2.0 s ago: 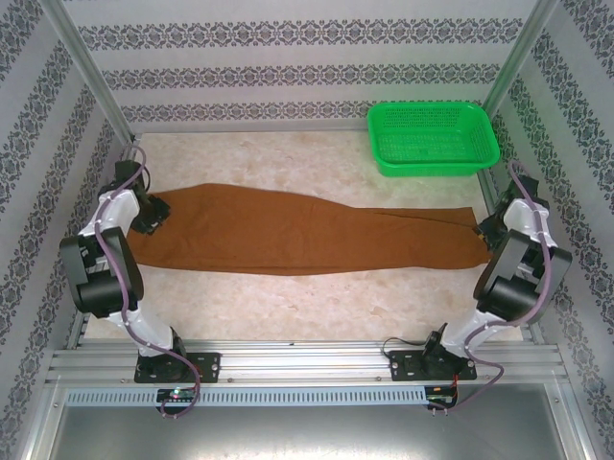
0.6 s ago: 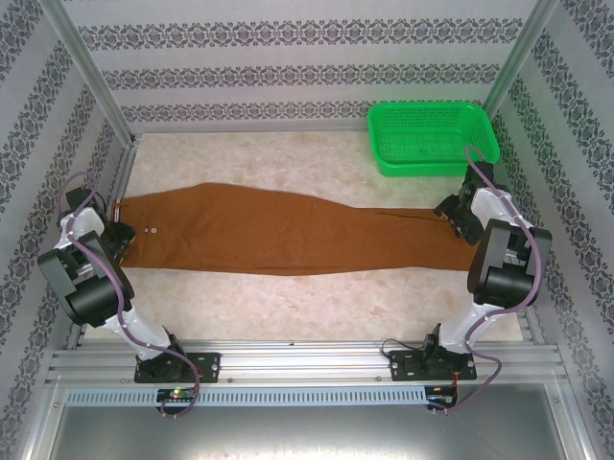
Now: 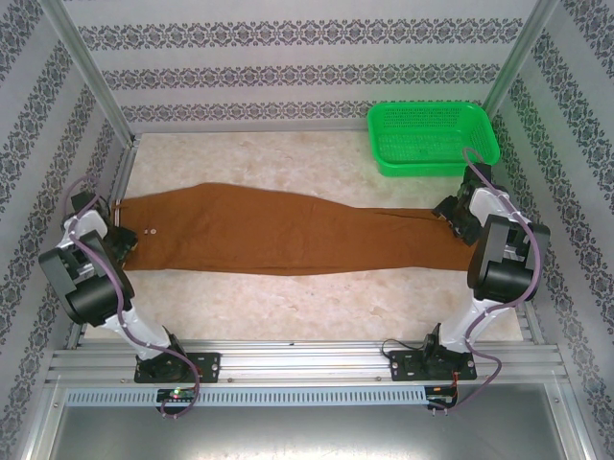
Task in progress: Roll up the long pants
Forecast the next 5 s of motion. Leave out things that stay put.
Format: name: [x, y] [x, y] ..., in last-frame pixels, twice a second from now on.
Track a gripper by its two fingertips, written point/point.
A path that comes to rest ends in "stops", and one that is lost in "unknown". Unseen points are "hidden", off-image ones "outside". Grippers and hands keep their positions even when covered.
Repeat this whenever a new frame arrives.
brown long pants: [291, 233] [291, 233] [291, 233] [285, 235] [278, 238] [271, 240] [270, 240] [270, 240] [270, 240] [275, 241] [281, 243]
robot's left gripper: [123, 262]/[132, 249] [131, 286]/[142, 269] [122, 275]/[133, 256] [126, 275]/[136, 256] [129, 255]/[129, 254] [93, 247]/[94, 246] [98, 259]/[98, 258] [103, 263]/[103, 262] [105, 263]/[105, 262] [109, 272]/[109, 271] [118, 262]/[129, 242]
robot's right gripper: [441, 218]/[462, 238] [440, 219]/[460, 239] [436, 218]/[456, 236] [429, 212]/[450, 230] [427, 212]/[448, 231] [437, 217]/[458, 236] [448, 207]/[468, 224] [441, 201]/[460, 213] [447, 210]/[447, 211] [485, 214]/[486, 214] [476, 207]/[503, 226]

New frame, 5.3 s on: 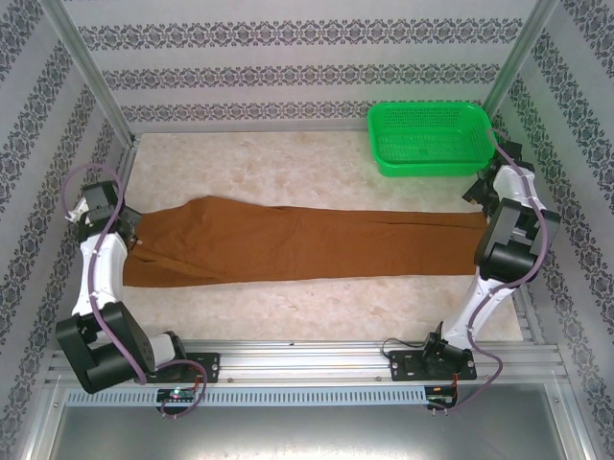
brown long pants: [284, 244] [284, 245] [284, 245] [285, 245] [294, 244] [296, 243] [293, 243] [279, 241] stops
robot's left gripper: [114, 237]/[127, 218] [107, 226]/[126, 203] [122, 220]/[140, 200] [131, 221]/[147, 203] [138, 218]/[154, 202] [167, 221]/[184, 208] [167, 247]/[179, 237] [149, 248]/[158, 238] [160, 226]/[175, 213] [163, 219]/[177, 207] [166, 220]/[179, 209]
robot's right gripper: [475, 204]/[501, 222] [461, 226]/[486, 242] [468, 223]/[493, 240] [481, 238]/[481, 238] [499, 221]/[500, 222] [483, 221]/[512, 240] [465, 236]/[472, 240] [470, 226]/[479, 231] [474, 226]/[495, 252] [473, 236]/[487, 254] [479, 241]/[480, 242]

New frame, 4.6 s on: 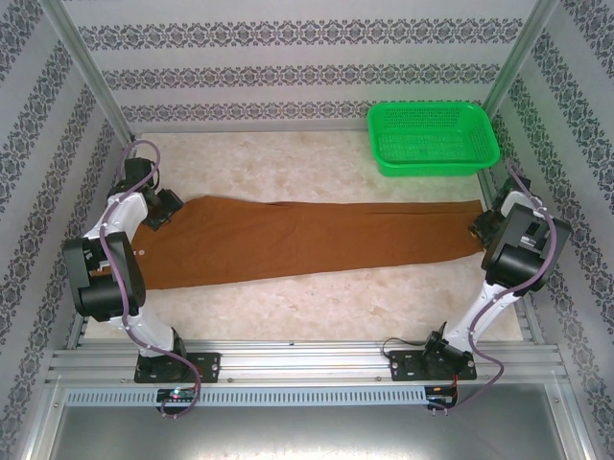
brown long pants: [279, 241] [279, 241] [251, 241] [241, 242] [230, 243] [228, 243] [244, 237] [256, 233] [265, 232] [275, 231] [262, 231]
robot's left gripper: [163, 219]/[177, 207] [168, 220]/[181, 208] [164, 218]/[178, 206] [159, 235]/[173, 222] [164, 235]/[179, 220] [192, 255]/[208, 239] [216, 247]/[227, 234] [230, 244]/[245, 234] [253, 239]/[259, 234] [266, 234]/[267, 234] [242, 211]/[243, 211]
robot's right gripper: [476, 238]/[485, 249] [476, 240]/[477, 241] [330, 214]/[332, 214] [235, 216]/[237, 215] [207, 245]/[237, 239] [281, 198]/[309, 203] [290, 205]/[316, 211] [318, 222]/[344, 229] [318, 224]/[344, 232] [319, 224]/[344, 232] [337, 209]/[362, 220]

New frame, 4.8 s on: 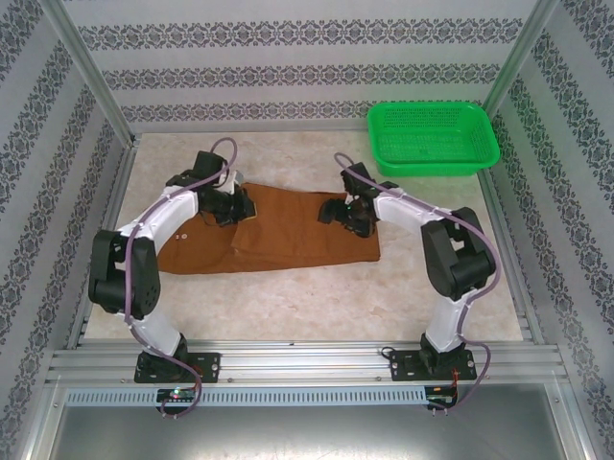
brown long pants: [270, 231] [250, 230] [233, 230] [226, 232] [226, 232] [238, 225] [267, 214] [288, 215] [297, 221] stops
robot's left gripper: [254, 216]/[255, 216] [194, 207]/[195, 207] [151, 225]/[153, 224] [132, 215]/[147, 202] [179, 245]/[187, 239] [185, 238]/[190, 235] [231, 190]/[235, 189] [271, 182]/[274, 181] [272, 154]/[275, 154] [273, 187]/[303, 195] [289, 208]/[289, 208]
robot's right gripper: [325, 220]/[350, 229] [343, 209]/[367, 220] [338, 208]/[362, 219] [322, 212]/[346, 221] [306, 216]/[328, 223] [312, 211]/[315, 212] [334, 249]/[334, 249] [311, 282]/[312, 282] [321, 257]/[356, 253] [353, 255]/[367, 256] [372, 255]/[373, 255]

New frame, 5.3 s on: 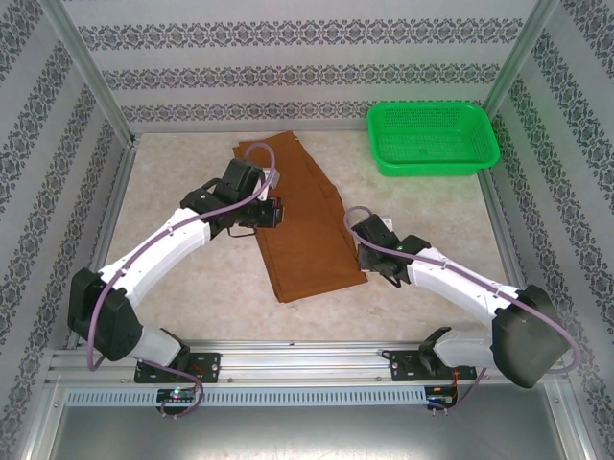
brown long pants: [298, 222] [298, 222] [298, 222] [298, 222] [298, 222] [297, 216] [297, 207] [300, 208] [305, 222] stops
robot's left gripper: [281, 215]/[281, 215] [279, 245]/[298, 264] [297, 277]/[307, 301] [298, 280]/[305, 300] [298, 280]/[305, 299] [299, 283]/[304, 293] [297, 266]/[297, 267] [321, 262]/[322, 262] [333, 271]/[333, 271] [330, 269]/[331, 269] [321, 270]/[322, 270]
robot's right gripper: [373, 255]/[373, 255] [362, 256]/[384, 256] [368, 249]/[389, 253] [367, 251]/[389, 254] [367, 253]/[388, 257] [368, 252]/[389, 257] [369, 262]/[388, 265] [370, 259]/[388, 263] [367, 254]/[385, 258] [359, 239]/[377, 243] [357, 243]/[366, 245]

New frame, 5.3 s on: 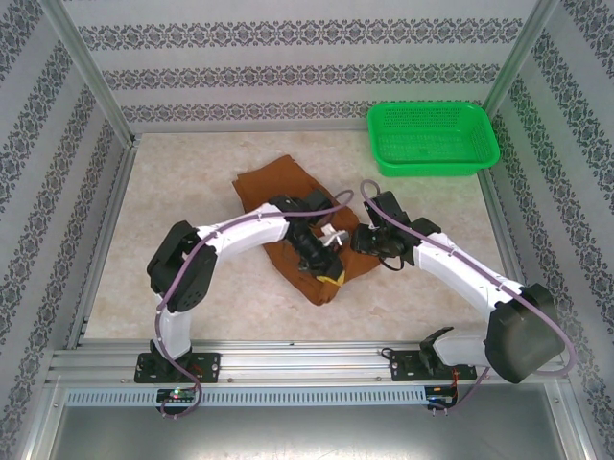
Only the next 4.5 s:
brown long pants: [305, 228] [306, 234] [306, 241] [305, 241] [304, 241] [304, 241] [304, 240] [304, 236] [304, 235] [307, 230]
robot's left gripper: [339, 284]/[340, 284] [329, 297]/[330, 296] [313, 286]/[316, 285] [291, 255]/[298, 257] [305, 288]/[311, 305] [309, 298]/[313, 316] [305, 296]/[311, 311] [302, 292]/[309, 308] [303, 285]/[310, 305] [303, 271]/[308, 291]
robot's right gripper: [356, 242]/[365, 244] [359, 244]/[368, 246] [353, 253]/[353, 253] [346, 264]/[346, 264] stops

